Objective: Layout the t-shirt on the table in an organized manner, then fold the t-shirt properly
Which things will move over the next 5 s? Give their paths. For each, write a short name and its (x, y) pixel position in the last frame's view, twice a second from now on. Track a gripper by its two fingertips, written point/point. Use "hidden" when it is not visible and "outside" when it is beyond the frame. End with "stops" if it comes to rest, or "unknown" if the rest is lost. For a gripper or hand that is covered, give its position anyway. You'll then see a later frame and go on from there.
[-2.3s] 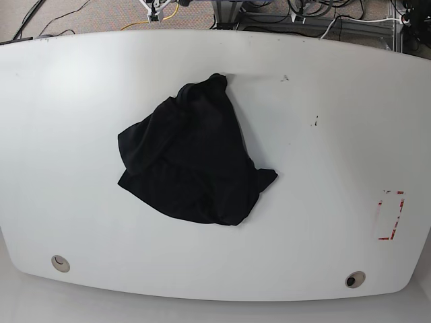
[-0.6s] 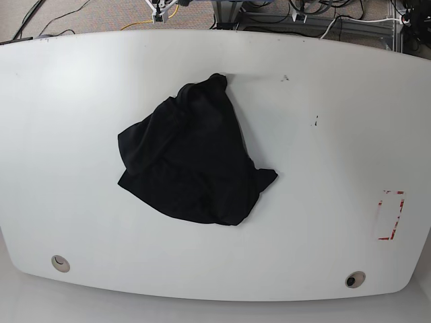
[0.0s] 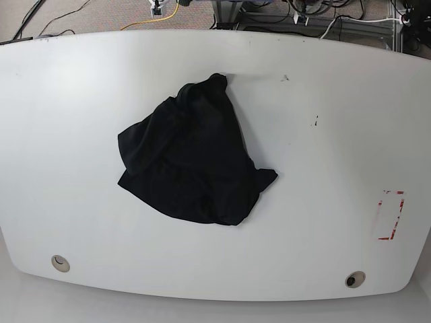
robot's left gripper: (298, 4)/(289, 2) (307, 1)/outside outside (329, 1)/outside (348, 15)/(336, 12) (350, 44)/(338, 41) (360, 83)/(334, 79) (344, 128)/(316, 121) (338, 150)/(310, 141) (347, 147)/(319, 139) (362, 141)/(334, 135)
robot's right gripper: outside outside outside outside (150, 6)/(142, 7) (161, 32)/(153, 34) (182, 71)/(175, 74) (181, 107)/(162, 112) (181, 119)/(162, 123) (194, 110)/(177, 115) (192, 115)/(174, 120)

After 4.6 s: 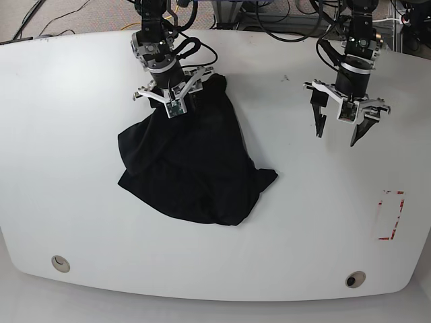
black t-shirt: (195, 159) (195, 159) (195, 158) (193, 158) (193, 157) (193, 157) (192, 158) (186, 158) (189, 162) (203, 169) (218, 176)
robot's left gripper: (350, 146)/(322, 139) (361, 141)/(334, 134) (361, 142)/(333, 136) (356, 160)/(328, 156) (321, 175)/(296, 168) (290, 178)/(268, 167) (283, 189)/(262, 179) (264, 187)/(249, 178) (257, 183)/(256, 182) (274, 187)/(273, 187) (317, 204)/(316, 203)
robot's right gripper: (194, 111)/(176, 116) (191, 116)/(174, 120) (182, 117)/(181, 117) (173, 121)/(172, 121) (173, 117)/(172, 117) (173, 118)/(172, 118) (173, 118)/(172, 118) (173, 122)/(172, 122) (174, 122)/(173, 122) (154, 131)/(153, 131) (128, 168)/(127, 168)

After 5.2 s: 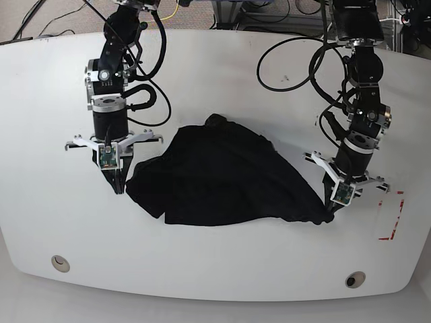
black t-shirt: (224, 179) (257, 189) (270, 193) (268, 188) (269, 187) (269, 187) (269, 187) (269, 188) (267, 189) (263, 199) (229, 234)
robot's left gripper: (329, 215)/(328, 214) (349, 267)/(347, 266) (349, 241)/(348, 240) (355, 199)/(354, 199) (364, 193)/(363, 193) (364, 192)/(363, 191) (364, 191)/(363, 191) (364, 193)/(362, 193) (352, 223)/(351, 222) (345, 275)/(343, 275) outside
robot's right gripper: (118, 188)/(117, 188) (107, 237)/(106, 237) (139, 200)/(137, 200) (207, 149)/(173, 157) (228, 123)/(205, 124) (231, 141)/(211, 141) (233, 151)/(216, 150) (224, 154)/(224, 155) (192, 172)/(190, 173) (145, 211)/(144, 211) (100, 281)/(99, 281)

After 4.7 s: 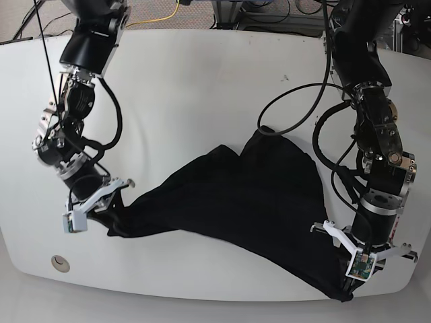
black t-shirt: (259, 205) (209, 254) (238, 275) (252, 279) (215, 222) (209, 184) (204, 173) (200, 169) stops
robot's left gripper: (347, 295)/(346, 295) outside outside outside (316, 218)/(315, 218) (272, 128)/(271, 128) (260, 119)/(259, 118) (246, 106)/(237, 97) (264, 113)/(246, 96) (302, 162)/(281, 146) (350, 209)/(326, 197)
robot's right gripper: (128, 232)/(127, 232) (88, 318)/(87, 318) outside outside (93, 237)/(92, 237) (100, 197)/(99, 197) (100, 189)/(89, 190) (103, 175)/(75, 178) (106, 156)/(77, 156) (123, 129)/(97, 123) (127, 122)/(104, 114)

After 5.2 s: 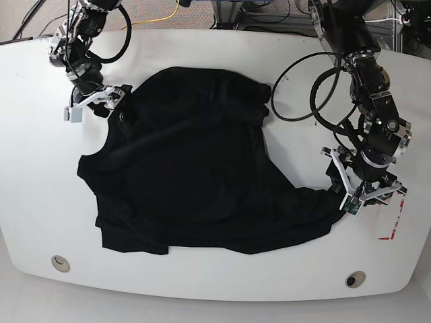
black t-shirt: (199, 169) (199, 169) (199, 169) (199, 169) (199, 170) (199, 170) (199, 170) (201, 171) (210, 176) (220, 188) (234, 221)
robot's left gripper: (360, 209)/(336, 197) (372, 214)/(348, 204) (375, 194)/(353, 187) (363, 185)/(343, 180) (370, 186)/(343, 183) (359, 188)/(334, 187) (350, 197)/(327, 200) (335, 196)/(334, 196) (367, 211)/(366, 210) (383, 258)/(381, 258) (393, 286)/(391, 285)
robot's right gripper: (132, 123)/(108, 116) (146, 128)/(122, 123) (126, 138)/(124, 137) (123, 136)/(122, 136) (123, 136)/(122, 136) (123, 137)/(122, 137) (123, 137)/(122, 137) (123, 137)/(122, 137) (104, 152)/(103, 152) (82, 179)/(81, 179) (63, 200)/(61, 200)

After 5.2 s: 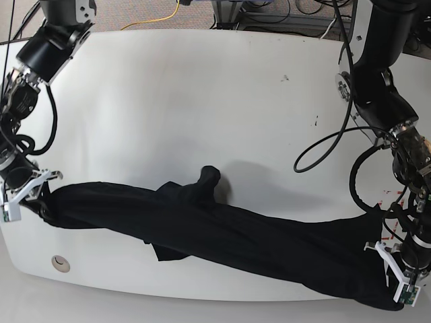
black t-shirt: (240, 235) (218, 266) (195, 299) (187, 241) (190, 183) (199, 166) stops
robot's left gripper: (396, 297)/(394, 297) outside outside (388, 278)/(386, 277) (372, 223)/(370, 222) (359, 203)/(357, 202) (358, 191)/(357, 190) (356, 195)/(354, 195) (354, 192)/(352, 191) stops
robot's right gripper: (53, 215)/(52, 215) (32, 277)/(31, 277) outside (25, 228)/(24, 228) (32, 173)/(31, 174) (72, 161)/(71, 161) (89, 169)/(75, 167) (91, 146)/(70, 142) (102, 126)/(83, 120) (120, 127)/(104, 121) (121, 121)/(113, 118)

